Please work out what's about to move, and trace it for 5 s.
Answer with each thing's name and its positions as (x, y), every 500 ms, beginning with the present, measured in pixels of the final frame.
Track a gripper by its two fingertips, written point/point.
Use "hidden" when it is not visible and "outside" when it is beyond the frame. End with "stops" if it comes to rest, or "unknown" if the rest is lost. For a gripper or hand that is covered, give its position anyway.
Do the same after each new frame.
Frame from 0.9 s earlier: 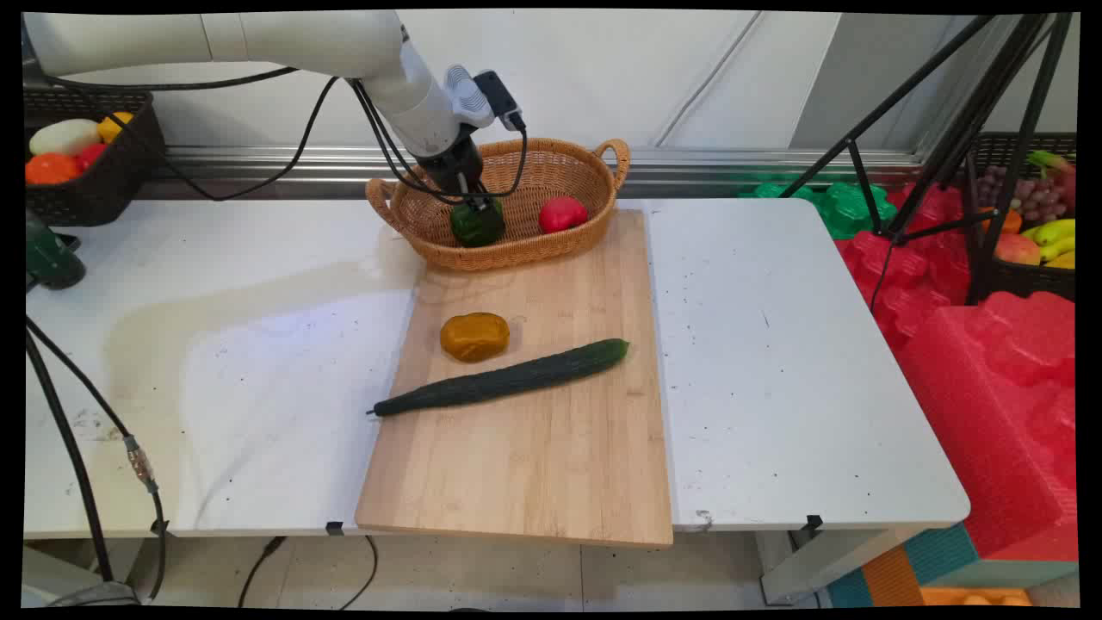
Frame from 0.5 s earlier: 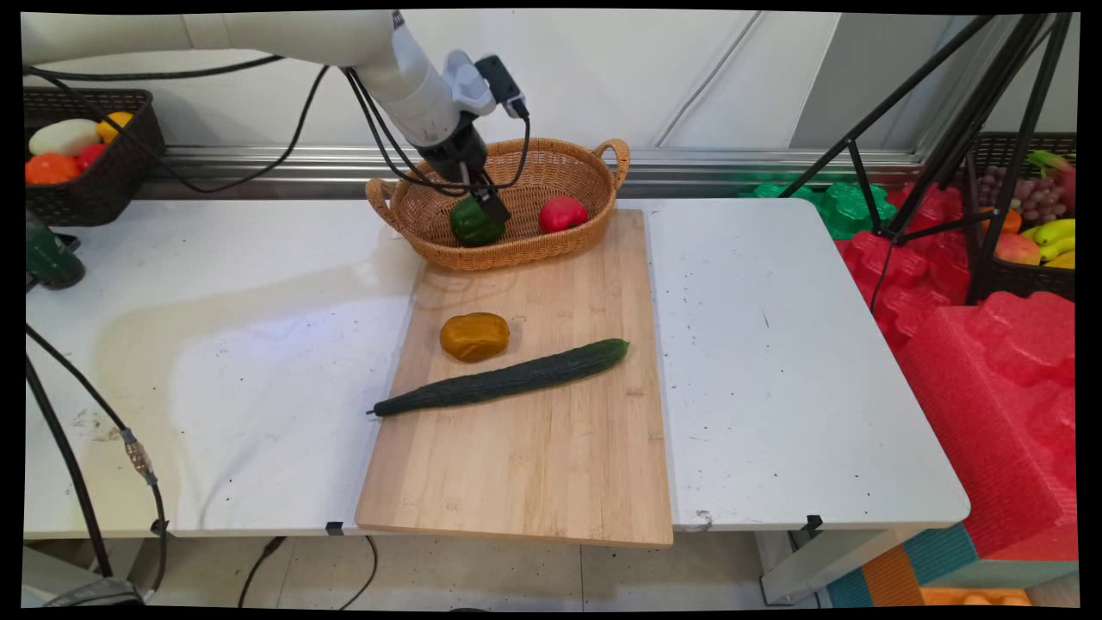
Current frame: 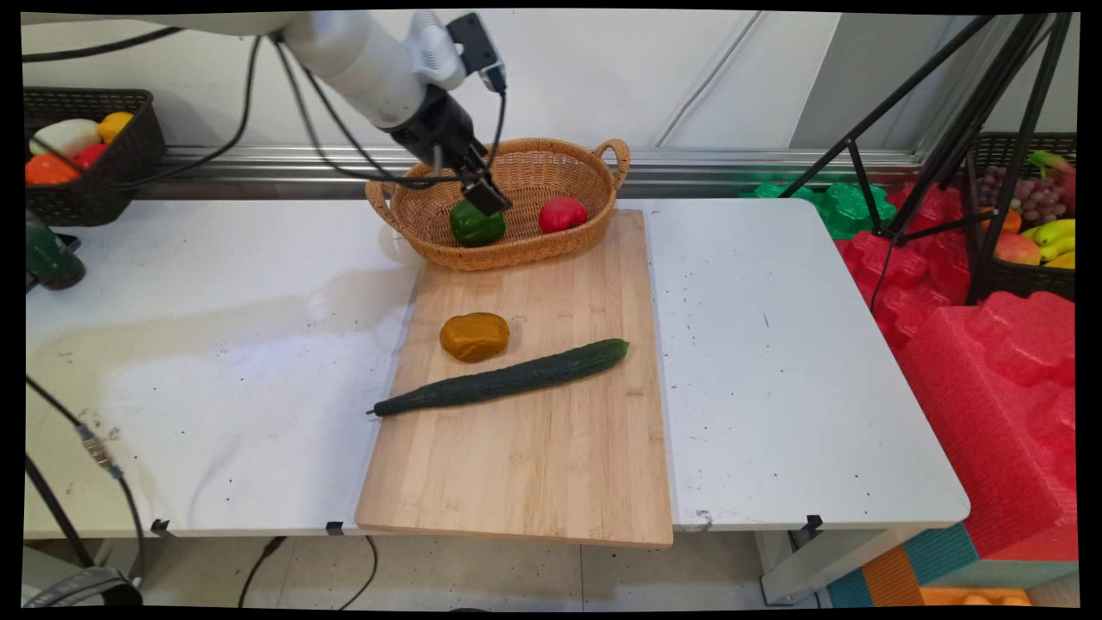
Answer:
long green cucumber: (503, 379) (503, 379) (503, 379) (503, 379) (503, 379) (503, 379) (503, 379) (503, 379) (504, 379) (511, 377) (526, 301)
black robot gripper: (506, 207)/(486, 153) (472, 237)/(464, 173) (442, 277)/(433, 205) (432, 302)/(426, 223) (467, 321)/(457, 243) (510, 343)/(497, 270) (539, 366)/(522, 298) (557, 392)/(541, 329) (568, 402)/(552, 348) (568, 380)/(559, 353) (586, 292)/(574, 267)

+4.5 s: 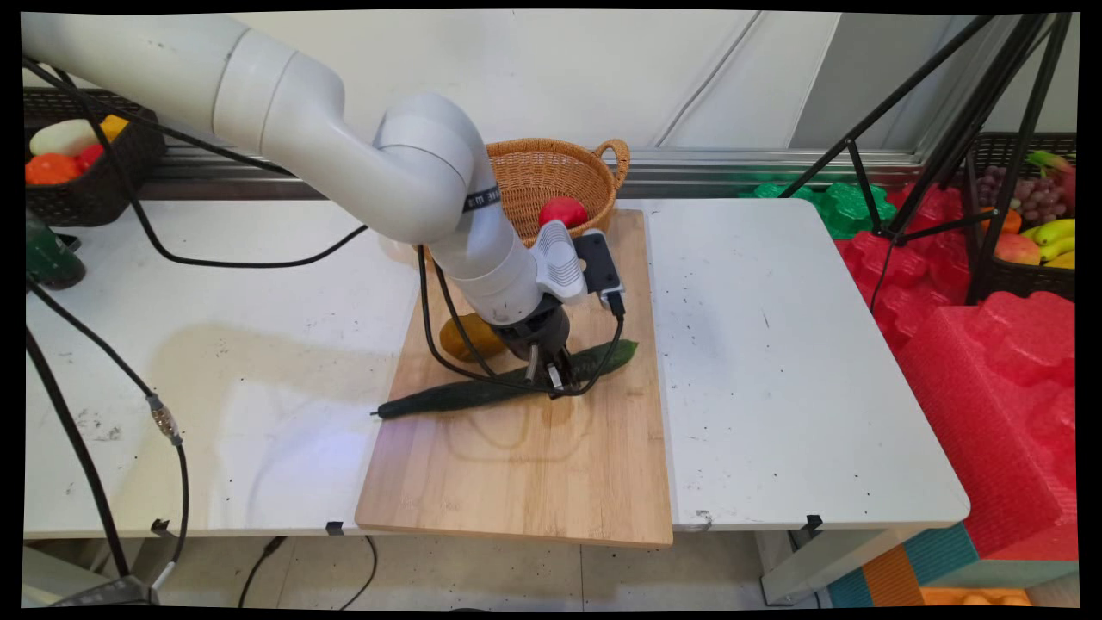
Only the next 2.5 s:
long green cucumber: (510, 382) (525, 306) (541, 230) (545, 179) (529, 177) (512, 176)
black robot gripper: (567, 386)/(558, 358) (585, 298)/(573, 273) (603, 210)/(588, 188) (609, 151)/(593, 131) (592, 151)/(578, 132) (575, 150)/(563, 132)

